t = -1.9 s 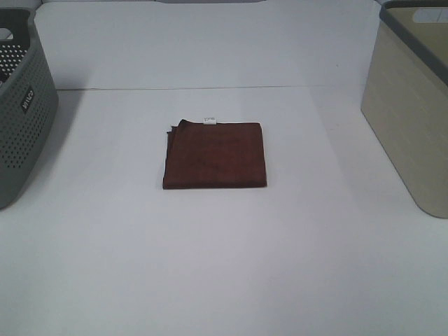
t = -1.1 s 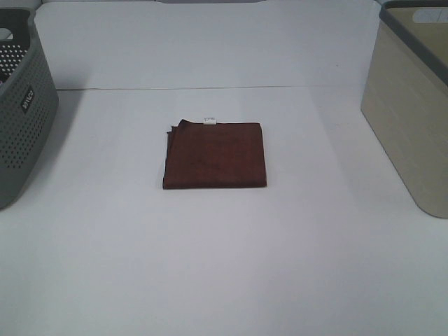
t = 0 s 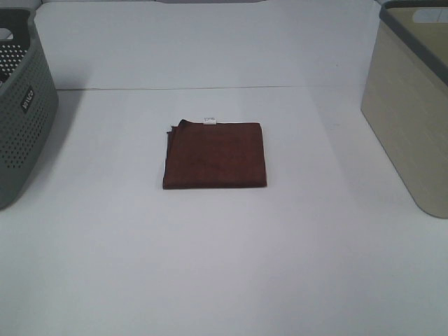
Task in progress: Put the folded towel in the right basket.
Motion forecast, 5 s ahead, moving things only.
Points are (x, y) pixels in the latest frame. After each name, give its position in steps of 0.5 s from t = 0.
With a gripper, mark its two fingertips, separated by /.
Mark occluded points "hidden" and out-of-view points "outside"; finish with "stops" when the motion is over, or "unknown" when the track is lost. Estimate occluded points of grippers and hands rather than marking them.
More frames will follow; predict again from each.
folded brown towel: (215, 155) (215, 155) (215, 155) (215, 155) (215, 155) (215, 155) (215, 155) (215, 155) (215, 155) (214, 155) (197, 154)
black robot gripper: outside outside outside outside outside outside outside (254, 129)/(297, 134) (240, 138)/(278, 151) (231, 153)/(263, 164) (227, 163)/(234, 162)

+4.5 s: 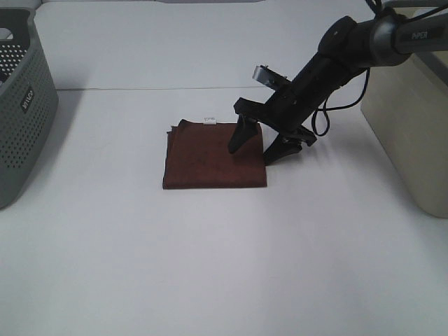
folded brown towel: (215, 155) (198, 154) (220, 146) (294, 65) (386, 32) (435, 49) hidden hidden hidden hidden hidden
black robot gripper: (231, 152)/(265, 164) (228, 162)/(236, 162) (241, 128)/(246, 127) (304, 35)/(309, 35) outside outside outside outside outside outside outside

